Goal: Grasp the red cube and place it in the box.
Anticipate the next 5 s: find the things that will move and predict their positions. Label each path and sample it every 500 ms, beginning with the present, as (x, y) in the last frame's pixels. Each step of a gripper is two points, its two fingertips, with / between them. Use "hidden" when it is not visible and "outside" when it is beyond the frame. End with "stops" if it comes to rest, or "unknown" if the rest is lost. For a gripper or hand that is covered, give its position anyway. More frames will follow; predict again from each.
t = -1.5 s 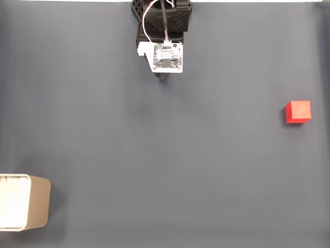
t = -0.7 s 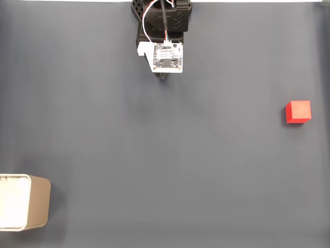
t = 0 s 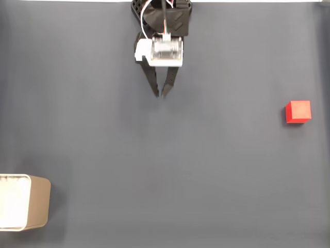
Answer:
black robot gripper: (157, 96)/(163, 97) (160, 94)/(166, 95) (162, 91)/(169, 92) (195, 83)/(203, 82) (226, 73)/(233, 71) (246, 76)/(253, 72) (261, 77)/(282, 59) (268, 85)/(291, 59) (270, 94)/(294, 66) (278, 101)/(301, 71) (281, 106)/(304, 76)

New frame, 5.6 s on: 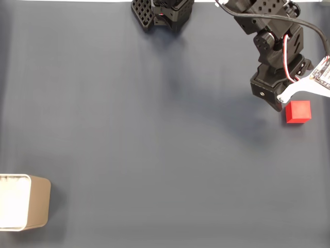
red cube: (299, 112) (299, 112) (300, 112) (305, 111) (308, 108) (309, 101) (308, 97) (309, 98) (309, 98) (307, 100) (304, 102)
black robot gripper: (279, 111)/(303, 81) (280, 114)/(304, 84) (289, 116)/(311, 86) (295, 117)/(317, 87) (301, 116)/(321, 85) (307, 113)/(326, 82) (309, 111)/(326, 81) (307, 112)/(324, 82) (305, 113)/(322, 82) (304, 114)/(318, 89) (303, 114)/(313, 94)

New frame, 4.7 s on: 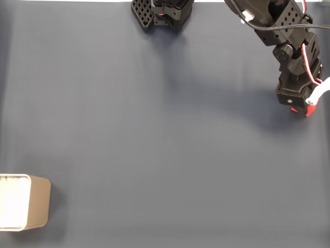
red cube: (305, 103) (303, 102) (299, 109) (280, 122) (243, 140) (200, 160) (152, 177) (106, 190) (64, 199) (33, 201) (9, 202)
black robot gripper: (304, 115)/(315, 95) (302, 114)/(313, 94) (296, 122)/(310, 101) (274, 136)/(293, 115) (233, 153)/(258, 138) (186, 171)/(217, 166) (137, 186)/(170, 188) (91, 196)/(123, 204) (49, 203)/(80, 216) (19, 203)/(47, 219) (3, 203)/(21, 222)

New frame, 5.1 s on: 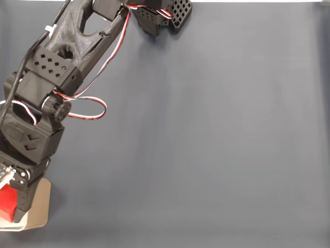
red cube: (5, 203) (0, 204) (0, 199) (5, 202) (10, 205) (13, 207) stops
black robot gripper: (0, 204)/(16, 222) (0, 203)/(6, 222) (0, 199)/(1, 219) (0, 198)/(20, 220) (0, 198)/(40, 221) (0, 198)/(51, 222) (0, 200)/(30, 216) (0, 203)/(9, 210) (42, 209)/(52, 212) (151, 177)/(159, 179) (159, 129)/(166, 130)

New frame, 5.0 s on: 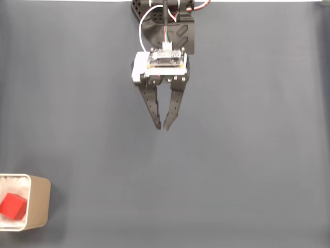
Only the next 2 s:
black robot gripper: (159, 129)/(166, 130) (158, 102)/(164, 103) (158, 91)/(163, 92) (158, 84)/(163, 86) (158, 77)/(163, 79)

